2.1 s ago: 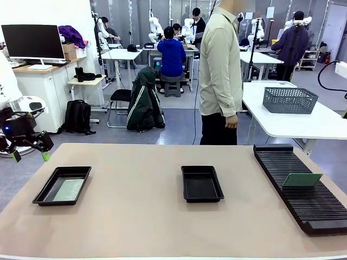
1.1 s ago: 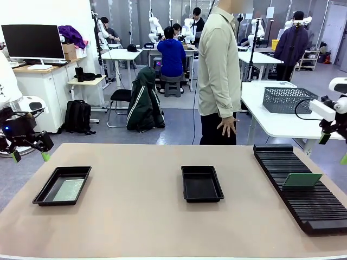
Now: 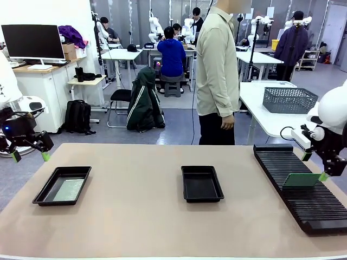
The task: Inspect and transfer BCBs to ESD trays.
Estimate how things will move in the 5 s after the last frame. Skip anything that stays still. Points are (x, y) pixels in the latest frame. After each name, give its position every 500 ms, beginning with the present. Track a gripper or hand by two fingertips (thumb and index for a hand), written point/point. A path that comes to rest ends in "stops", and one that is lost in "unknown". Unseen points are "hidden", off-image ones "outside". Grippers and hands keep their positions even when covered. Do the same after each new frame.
green circuit board: (301, 180) (301, 180) (301, 180) (301, 180) (301, 180) (301, 180) (302, 180) (302, 180) (302, 180) (305, 177) (309, 174)
human hand: (234, 124)/(231, 128) (234, 124)/(231, 128) (234, 124)/(231, 128) (234, 124)/(232, 128) (235, 125)/(232, 129) (235, 125)/(233, 129) (237, 126)/(234, 130) (238, 127)/(235, 131) (239, 129)/(236, 133) (240, 132)/(237, 135) (242, 134)/(239, 138)
robot's right gripper: (304, 161)/(319, 179) (299, 167)/(313, 185) (298, 168)/(311, 186) (298, 168)/(311, 186) (298, 173)/(309, 188) (300, 175)/(308, 186) (302, 177)/(307, 184) (304, 180)/(304, 181) (304, 180)/(304, 180) (304, 178)/(305, 179) (311, 173)/(311, 173)

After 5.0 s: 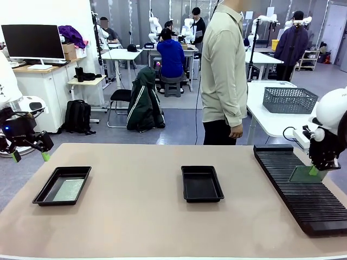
green circuit board: (309, 174) (327, 158) (342, 130) (346, 113) (346, 111) (346, 111) (346, 110) (329, 107) (296, 120) (260, 133) (237, 144)
human hand: (242, 134)/(239, 138) (240, 132)/(237, 136) (240, 130)/(236, 134) (241, 130)/(237, 134) (239, 132)/(236, 136) (239, 132)/(236, 136) (237, 131)/(234, 135) (239, 128)/(235, 132) (239, 125)/(236, 128) (236, 123)/(233, 126) (234, 122)/(230, 125)
robot's right gripper: (311, 173)/(311, 173) (330, 156)/(330, 156) outside outside outside outside outside (337, 107)/(338, 107) (295, 120)/(295, 120) (259, 133)/(259, 133) (229, 146)/(229, 146)

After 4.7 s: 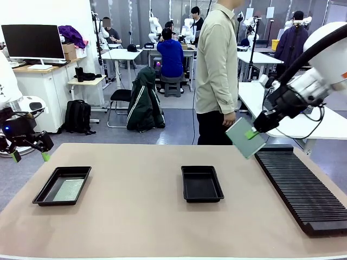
green circuit board: (246, 138) (231, 149) (216, 160) (203, 170) (199, 172) (197, 177) (197, 179) (196, 179) (195, 180) (196, 181) (197, 183)
robot's right gripper: (246, 138)/(245, 138) (221, 151)/(221, 151) (210, 161)/(210, 161) (205, 170)/(205, 169) (199, 171)/(199, 171) (198, 176)/(198, 176) (198, 177)/(197, 177) (198, 178)/(197, 177) (197, 179)/(194, 177) (202, 180)/(194, 174) (209, 181)/(195, 171)

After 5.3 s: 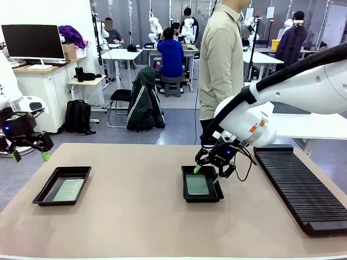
robot's left gripper: (46, 160)/(20, 161) (46, 160)/(20, 161) (46, 160)/(20, 161) (46, 160)/(20, 161) (46, 160)/(20, 161) (46, 160)/(20, 161) (46, 160)/(21, 160) (61, 142)/(34, 142) (98, 131)/(71, 130) (136, 130)/(110, 129) (164, 142)/(139, 143)
robot's right gripper: (213, 181)/(195, 171) (218, 176)/(198, 167) (225, 173)/(203, 165) (228, 170)/(204, 164) (228, 171)/(205, 164) (228, 171)/(205, 164) (228, 171)/(205, 164) (247, 170)/(225, 161) (266, 170)/(248, 156) (276, 171)/(260, 156) (278, 170)/(262, 155)

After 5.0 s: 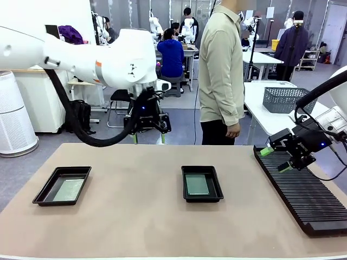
robot's left gripper: (164, 142)/(139, 143) (185, 151)/(160, 152) (192, 159)/(169, 159) (193, 166)/(170, 166) (194, 173)/(172, 172) (195, 177)/(173, 177) (195, 180)/(173, 180) (195, 179)/(173, 179) (195, 179)/(174, 179) (193, 180)/(176, 180) (190, 182)/(179, 182)

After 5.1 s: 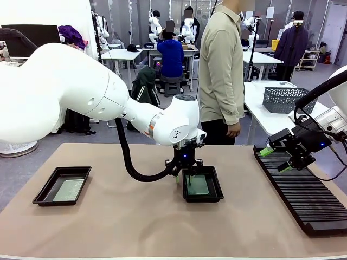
green circuit board: (197, 184) (197, 184) (198, 184) (198, 184) (198, 184) (197, 184) (191, 185) (176, 188) (155, 191) (134, 190) (126, 191)
black plastic tray: (202, 184) (202, 184) (202, 184) (202, 184) (202, 184) (201, 184) (192, 184) (174, 185) (151, 188) (129, 187) (121, 188)
human hand: (239, 132)/(236, 136) (239, 132)/(236, 136) (239, 133)/(236, 136) (239, 133)/(236, 136) (239, 133)/(235, 136) (238, 133)/(235, 136) (239, 131)/(235, 135) (240, 129)/(236, 133) (239, 126)/(236, 130) (237, 124)/(234, 127) (235, 122)/(232, 126)
robot's left gripper: (190, 182)/(180, 182) (188, 180)/(183, 180) (185, 180)/(185, 180) (185, 180)/(184, 180) (185, 180)/(185, 180) (185, 179)/(184, 179) (180, 176)/(179, 176) (159, 178)/(158, 178) (138, 181)/(137, 181) (116, 181)/(116, 181) (106, 182)/(106, 182)

